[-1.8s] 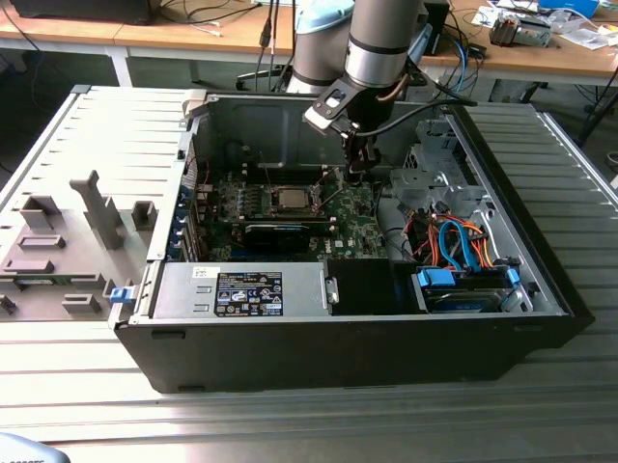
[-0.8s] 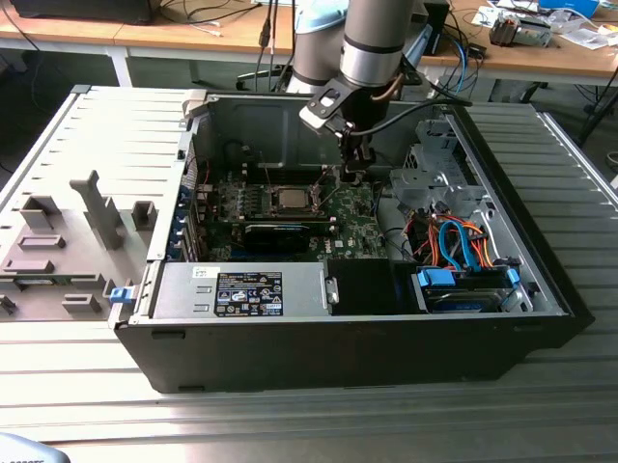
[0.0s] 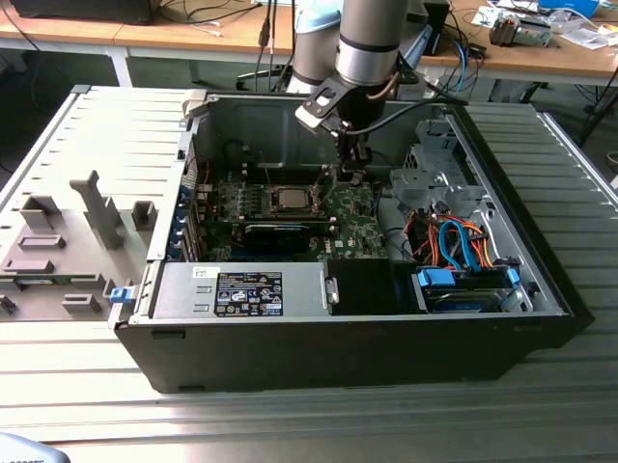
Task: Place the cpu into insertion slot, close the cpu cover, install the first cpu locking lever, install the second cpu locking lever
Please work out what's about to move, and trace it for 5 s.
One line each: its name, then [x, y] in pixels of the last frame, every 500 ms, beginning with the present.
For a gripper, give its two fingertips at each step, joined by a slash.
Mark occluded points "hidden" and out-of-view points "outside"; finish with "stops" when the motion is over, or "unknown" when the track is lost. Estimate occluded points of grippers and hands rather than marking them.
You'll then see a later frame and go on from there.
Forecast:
gripper: [345, 181]/[345, 181] [343, 181]/[343, 180] [341, 181]/[341, 180] [340, 180]/[339, 180] [338, 180]/[338, 180] [336, 180]/[336, 180] [335, 180]/[335, 180] [333, 180]/[333, 180] stops

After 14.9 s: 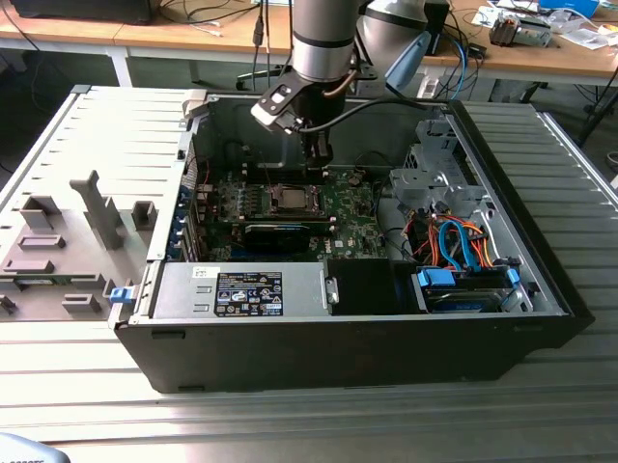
metal CPU socket cover: [309, 185] [308, 185] [308, 185] [307, 186] [306, 186] [305, 186] [303, 187] [299, 190] [295, 193] stops
gripper: [311, 179]/[311, 179] [311, 179]/[311, 179] [310, 179]/[310, 179] [309, 179]/[309, 179] [306, 180]/[306, 179] [304, 182]/[304, 182] [298, 185]/[298, 185] [293, 188]/[293, 188] [286, 196]/[286, 196] [284, 200]/[284, 200] [284, 201]/[284, 201]

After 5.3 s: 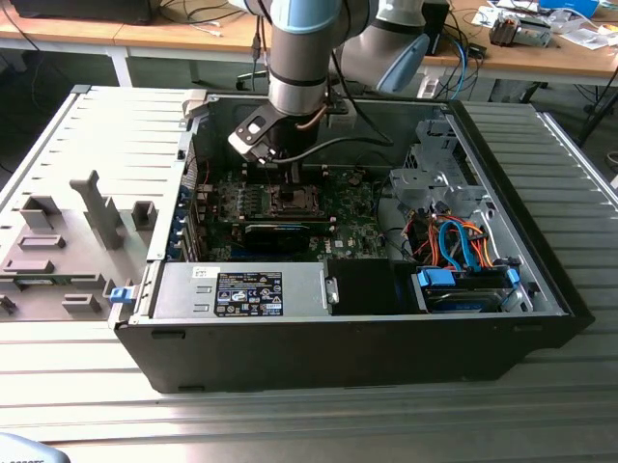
gripper: [286, 201]/[286, 201] [288, 197]/[287, 196] [294, 194]/[294, 194] [295, 186]/[295, 185] stops

